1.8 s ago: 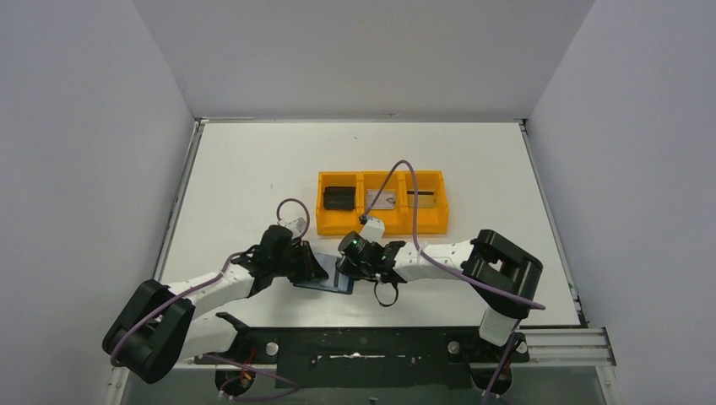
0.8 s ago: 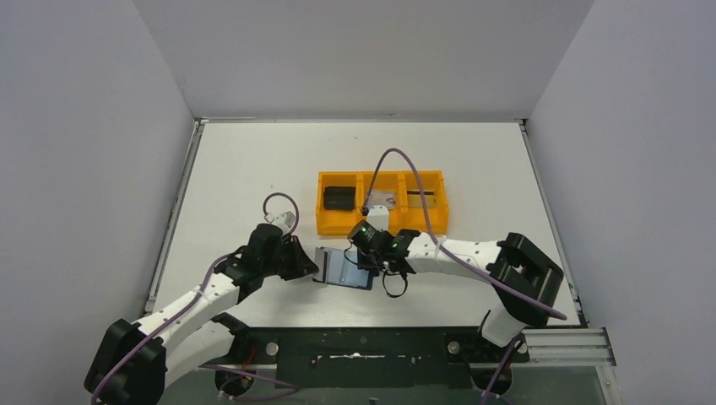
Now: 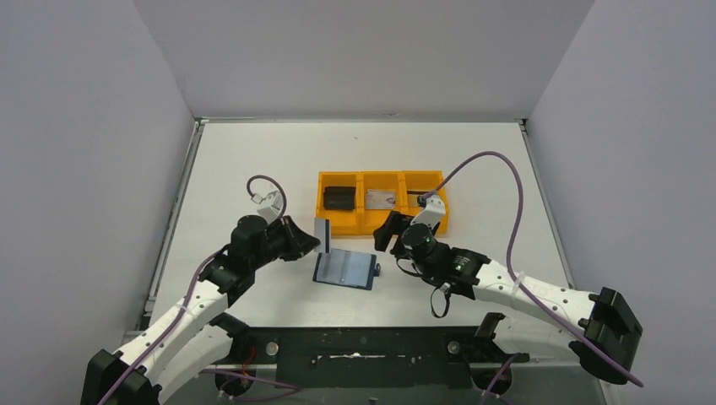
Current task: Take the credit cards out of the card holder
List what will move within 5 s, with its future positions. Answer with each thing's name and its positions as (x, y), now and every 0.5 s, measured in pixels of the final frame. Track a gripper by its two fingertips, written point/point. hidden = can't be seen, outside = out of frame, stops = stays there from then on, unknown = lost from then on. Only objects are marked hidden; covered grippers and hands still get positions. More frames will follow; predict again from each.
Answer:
silver card with black stripe: (322, 235) (323, 223) (329, 227) (329, 230) (328, 233) (328, 239) (329, 244) (329, 243) (343, 234) (379, 210) hidden
robot's left gripper: (319, 240)/(319, 240) (319, 228)/(319, 228) (326, 236)/(326, 236) (325, 237)/(325, 237) (323, 240)/(323, 240) (325, 238)/(325, 238) (322, 254)/(322, 254) (324, 250)/(324, 250) (325, 248)/(326, 250) (294, 228)/(315, 227) (262, 225)/(290, 223)
robot's right gripper: (377, 232)/(401, 237) (375, 225)/(392, 229) (347, 230)/(357, 231) (337, 224)/(342, 224) (332, 228)/(334, 228) (342, 239)/(344, 238) (337, 239)/(340, 237) (331, 245)/(332, 244) (337, 244)/(337, 244) (379, 212)/(379, 212) (387, 193)/(387, 193)

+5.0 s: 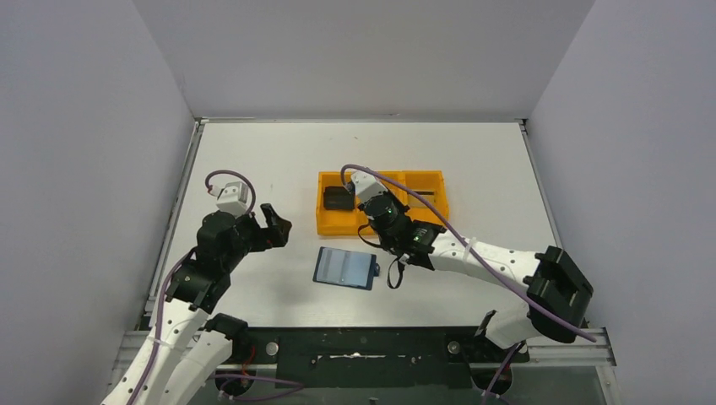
robot's left gripper: (261, 225)/(289, 223) (259, 226)/(288, 224) (260, 226)/(290, 225) (261, 225)/(290, 225) (260, 225)/(290, 225) (260, 225)/(289, 225) (245, 224)/(276, 219) (241, 226)/(271, 219) (239, 226)/(270, 219) (244, 227)/(274, 221) (265, 230)/(293, 229)
robot's right gripper: (387, 193)/(387, 193) (375, 197)/(375, 197) (382, 206)/(382, 206) (383, 198)/(383, 198) (380, 201)/(383, 192) (368, 184)/(384, 169) (327, 240)/(348, 239) (320, 254)/(341, 255) (326, 260)/(341, 261) (335, 260)/(339, 261) (338, 269)/(342, 269)

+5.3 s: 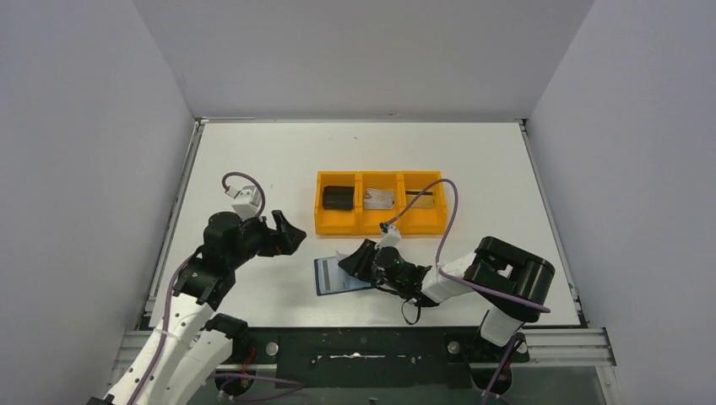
robot's left gripper: (282, 232)/(305, 233) (324, 266)/(339, 265) (339, 269)/(351, 268) (361, 275)/(370, 275) (348, 254)/(358, 256) (300, 259)/(312, 257) (309, 263)/(320, 261) (321, 271)/(327, 271) (325, 270)/(332, 270) (328, 270)/(334, 270) (333, 274)/(335, 274)
robot's right gripper: (341, 263)/(345, 264) (344, 260)/(348, 262) (348, 259)/(352, 262) (364, 257)/(373, 262) (370, 256)/(380, 260) (334, 257)/(343, 259) (337, 267)/(345, 269) (339, 269)/(346, 270) stops

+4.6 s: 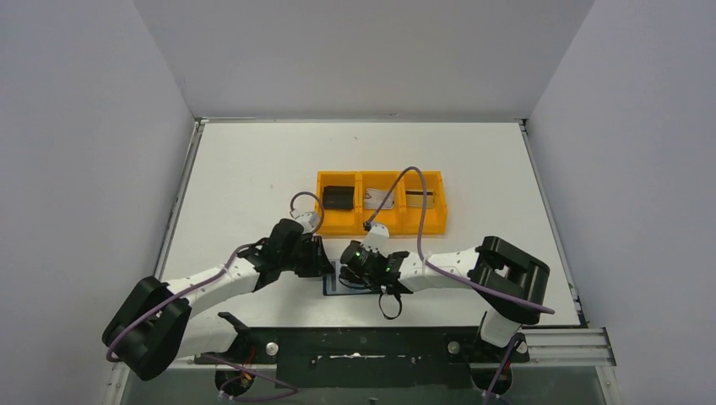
robot's right gripper: (343, 270)/(349, 271) (344, 270)/(350, 272) (349, 273)/(349, 274) (345, 273)/(347, 274) (348, 274)/(348, 275) (349, 277)/(350, 277) (352, 279)/(352, 279) (352, 279)/(352, 279) (353, 279)/(353, 279) stops

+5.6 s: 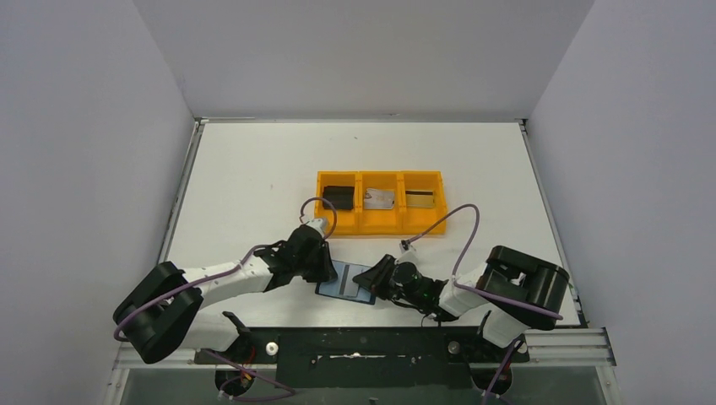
silver card with black stripe: (348, 281) (347, 281) (348, 282) (357, 282) (375, 279) (372, 276) (360, 275) hidden hidden hidden hidden
robot's left gripper: (336, 276)/(337, 276) (335, 277)/(336, 277) (334, 278)/(335, 278) (329, 277)/(330, 277) (321, 271)/(325, 271) (311, 265)/(325, 266) (301, 250)/(322, 252) (284, 237)/(313, 240) (257, 228)/(285, 222) stops
robot's right gripper: (356, 279)/(358, 281) (358, 282)/(358, 282) (357, 280)/(359, 282) (365, 280)/(365, 280) (382, 277)/(382, 277) (380, 276)/(380, 276) (365, 268)/(365, 268) (393, 241)/(393, 241) (405, 208)/(405, 208) (387, 187)/(387, 187) (380, 193)/(380, 193)

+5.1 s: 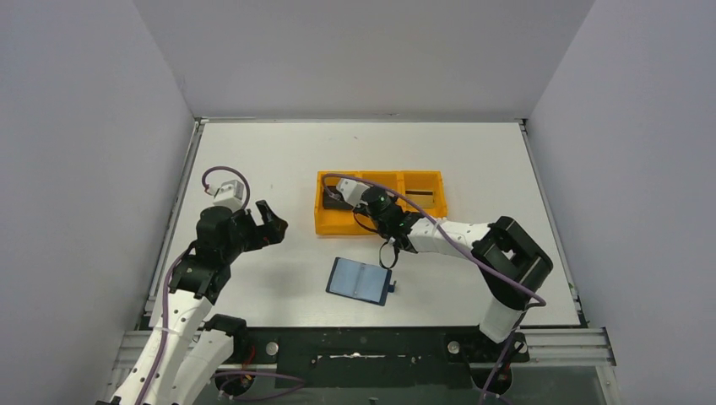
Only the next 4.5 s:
robot's right gripper: (379, 194)/(379, 194) (381, 193)/(381, 193) (381, 200)/(381, 198) (378, 199)/(383, 189) (362, 210)/(378, 207) (335, 258)/(358, 258) (334, 266)/(356, 267) (338, 270)/(353, 270) (340, 268)/(342, 268) (335, 269)/(341, 269)

